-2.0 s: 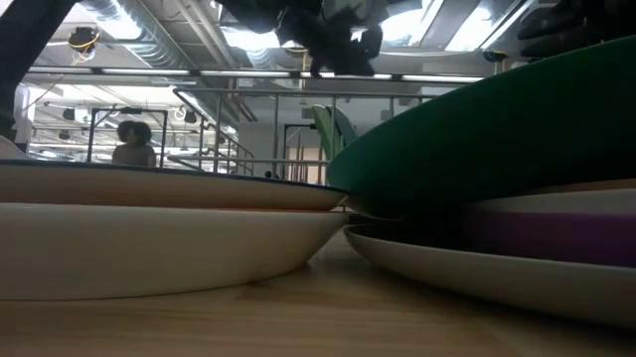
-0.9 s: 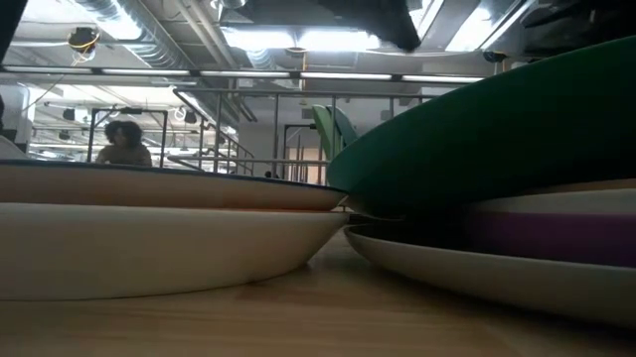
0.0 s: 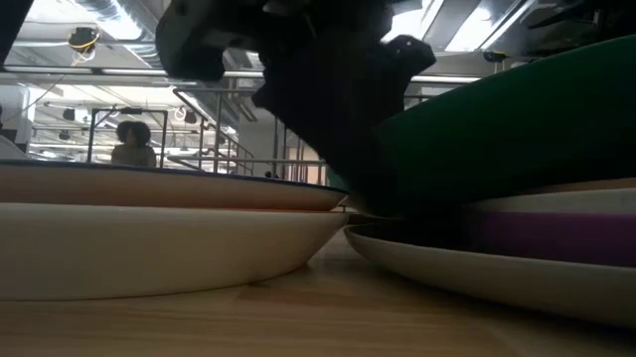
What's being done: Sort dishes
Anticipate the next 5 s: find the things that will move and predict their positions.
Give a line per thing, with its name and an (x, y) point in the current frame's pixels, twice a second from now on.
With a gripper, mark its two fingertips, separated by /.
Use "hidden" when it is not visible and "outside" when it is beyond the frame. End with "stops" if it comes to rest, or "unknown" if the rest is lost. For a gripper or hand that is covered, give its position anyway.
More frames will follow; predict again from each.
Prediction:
dark green plate: (532, 127) (515, 108) (476, 37) (455, 4) (433, 35) (411, 76) (401, 110) (393, 127) (387, 138) (384, 143) (380, 148)
robot's left gripper: (400, 187)/(379, 195) (398, 164)/(397, 164) outside outside outside (412, 38)/(412, 38) (405, 63)/(405, 63) (403, 62)/(403, 62) (396, 82)/(396, 82) (390, 98)/(392, 96) (381, 109)/(386, 105)
robot's right gripper: (530, 32)/(530, 54) (531, 33)/(531, 56) (529, 32)/(528, 54) outside/(517, 8) outside/(517, 13) outside/(517, 16) (518, 2)/(517, 22) (518, 14)/(518, 33) stops

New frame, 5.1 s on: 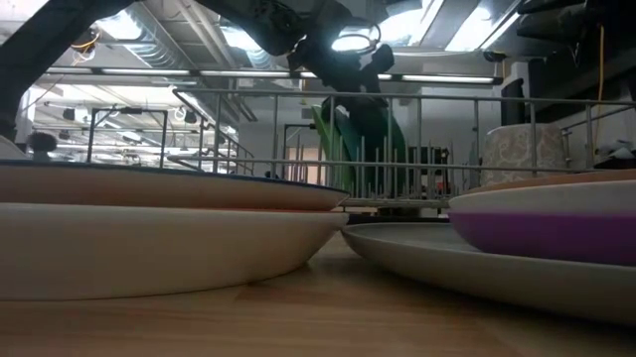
dark green plate: (380, 149) (382, 144) (384, 139) (386, 136) (389, 136) (386, 147) (386, 149) (385, 149) stops
robot's left gripper: (381, 109)/(386, 105) (397, 95)/(397, 95) (397, 88)/(397, 88) (402, 85)/(402, 85) (401, 95)/(401, 95) (394, 118)/(396, 116) (393, 116)/(398, 110) (386, 111)/(392, 102) (374, 113)/(379, 104) (378, 103)/(382, 93) (375, 104)/(380, 95)
robot's right gripper: (519, 15)/(518, 34) (519, 15)/(518, 34) (519, 15)/(518, 34) (519, 15)/(518, 34) (520, 26)/(520, 44) (520, 26)/(520, 45) (520, 26)/(520, 45) (520, 26)/(520, 45) (520, 26)/(520, 45) (520, 26)/(520, 45) (522, 36)/(523, 54)

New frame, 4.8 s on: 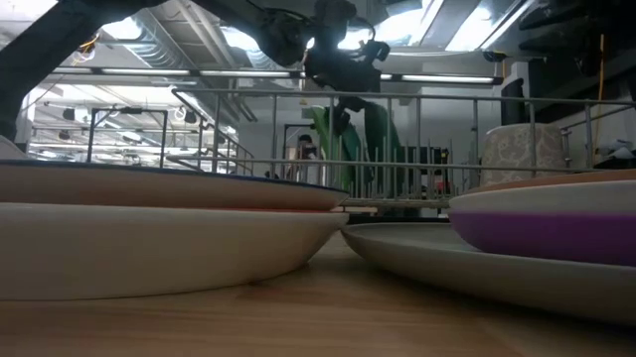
robot's left gripper: (373, 105)/(378, 96) (372, 109)/(379, 101) (370, 110)/(379, 103) (369, 109)/(380, 104) (437, 38)/(448, 36) (433, 10)/outside outside (453, 36)/(486, 7) (472, 113)/(476, 120) (464, 204)/(451, 240) (458, 271)/(437, 314)
robot's right gripper: (521, 31)/(521, 49) (523, 42)/(525, 59) (523, 42)/(525, 60) (524, 43)/(525, 60) (529, 33)/(530, 56) (532, 31)/(533, 55) (538, 26)/(537, 51) (568, 5)/(578, 34) (542, 63)/(562, 87) (529, 57)/(549, 82) (512, 49)/(526, 75)

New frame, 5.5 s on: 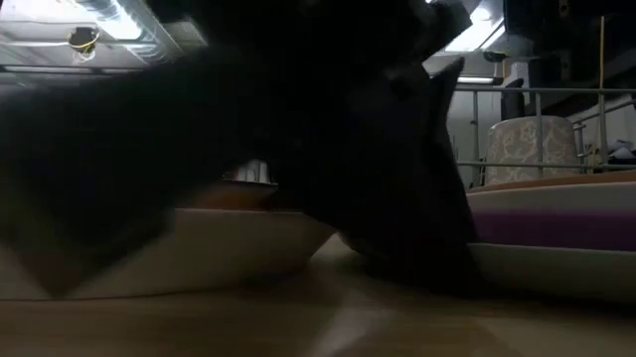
large grey plate: (552, 258) (552, 182) (556, 132) (560, 100) (568, 109) (571, 119) (570, 119) (565, 113) (560, 106) (562, 99) (556, 83)
robot's left gripper: (469, 284)/(468, 287) (628, 144)/(629, 145) outside outside outside outside outside outside outside outside outside
robot's right gripper: outside/(517, 26) outside/(511, 13) outside/(510, 12) outside outside outside outside outside outside outside outside

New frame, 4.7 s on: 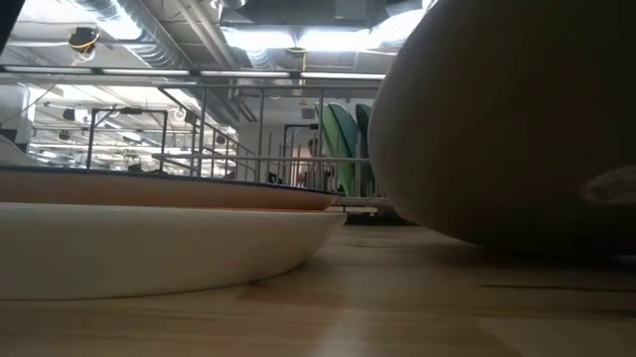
large grey plate: (564, 97) (550, 74) (555, 73) (565, 80) (579, 84) (587, 84) (594, 84) (606, 88) (612, 88) (605, 82) (626, 84)

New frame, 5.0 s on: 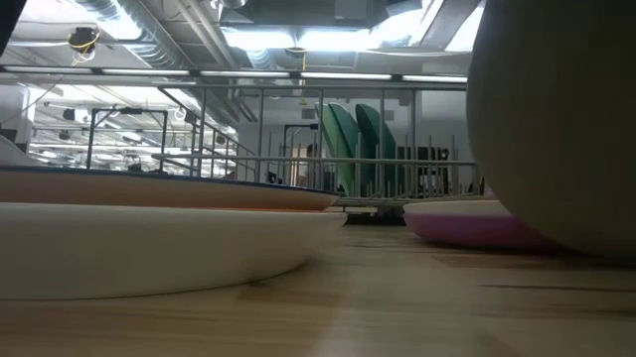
large grey plate: (626, 84) (634, 69) hidden hidden hidden (408, 76) (401, 99) (399, 112) (399, 126) (399, 137) (399, 144)
robot's left gripper: outside outside outside outside outside (390, 33)/(390, 33) (380, 57)/(380, 57) (378, 60)/(378, 60) (381, 73)/(381, 73) (382, 84)/(382, 84) (382, 96)/(383, 95)

